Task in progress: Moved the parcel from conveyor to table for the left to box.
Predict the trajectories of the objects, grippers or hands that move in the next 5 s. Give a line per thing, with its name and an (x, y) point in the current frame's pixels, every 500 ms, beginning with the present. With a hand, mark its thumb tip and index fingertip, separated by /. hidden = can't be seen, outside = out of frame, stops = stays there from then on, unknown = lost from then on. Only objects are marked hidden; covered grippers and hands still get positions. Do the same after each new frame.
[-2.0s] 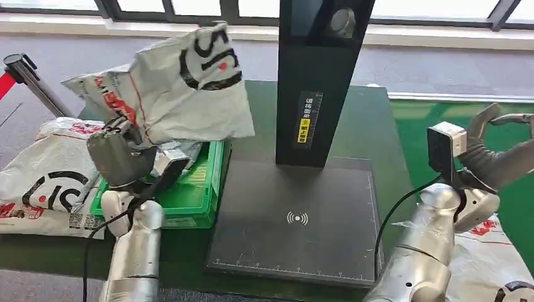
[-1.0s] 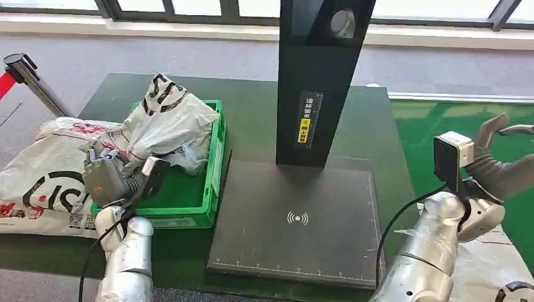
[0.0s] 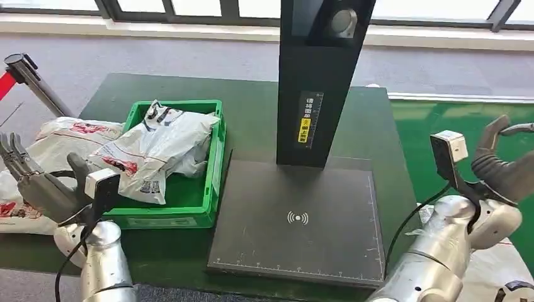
white printed plastic parcel: (477, 264) (477, 264) (477, 264) (477, 264) (477, 264) (478, 265) (479, 266) (477, 249) (472, 207) (467, 165) (435, 154)
left robot hand: (72, 155)/(17, 134) (76, 154)/(29, 142) (119, 150)/(64, 132) (125, 154)/(68, 134) (124, 156)/(68, 137) (130, 160)/(76, 141) (135, 164)/(84, 145) (139, 167)/(89, 147) stops
right robot hand: (506, 118)/(501, 132) (526, 155)/(533, 154) (473, 145)/(474, 150) (478, 172)/(478, 178) (454, 198)/(496, 191) (456, 215)/(493, 211) (459, 232)/(491, 230) (461, 228)/(488, 228) (461, 195)/(482, 194) (461, 161)/(476, 159) (432, 156)/(449, 156)

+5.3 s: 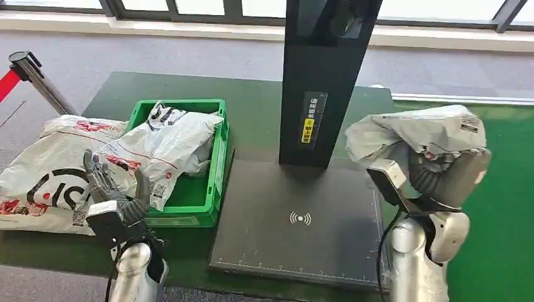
white printed plastic parcel: (416, 147) (328, 164) (317, 177) (319, 179) (341, 174) (376, 163) (378, 162) (350, 174) (309, 197) (291, 208) (291, 208)
left robot hand: (139, 170)/(88, 150) (140, 172)/(90, 151) (144, 174)/(94, 151) (147, 174)/(98, 152) (150, 174)/(102, 152) (152, 173)/(104, 152) (153, 173)/(106, 152) (156, 173)/(109, 150) (158, 173)/(111, 148) (181, 173)/(142, 145) (237, 173)/(219, 136)
right robot hand: (416, 154)/(433, 154) (334, 154)/(357, 151) (325, 159)/(343, 152) (326, 159)/(344, 153) (351, 156)/(365, 146) (386, 153)/(398, 139) (390, 153)/(401, 138) (375, 152)/(380, 127) (359, 152)/(353, 113) (358, 150)/(361, 109) (376, 130)/(411, 92)

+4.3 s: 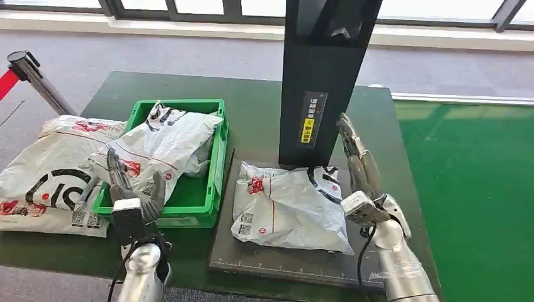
white printed plastic parcel: (291, 208) (291, 208) (291, 208) (291, 208) (291, 209) (278, 193) (256, 167) (234, 140) (146, 123) (115, 146) (117, 145)
left robot hand: (159, 173)/(111, 148) (215, 173)/(188, 139) (271, 173)/(265, 130) (304, 189)/(307, 150) (306, 196)/(310, 176) (288, 185)/(288, 171) (257, 161)/(251, 144) (226, 138)/(214, 118) (133, 127)/(108, 114) (112, 146)/(87, 135) (120, 138)/(77, 116)
right robot hand: (351, 158)/(341, 116) (369, 138)/(391, 99) (386, 118)/(441, 82) (402, 106)/(472, 76) (406, 104)/(472, 77) (408, 107)/(471, 81) (408, 112)/(469, 87) (408, 118)/(467, 93) (418, 131)/(481, 108) (424, 138)/(489, 116) (425, 138)/(490, 118)

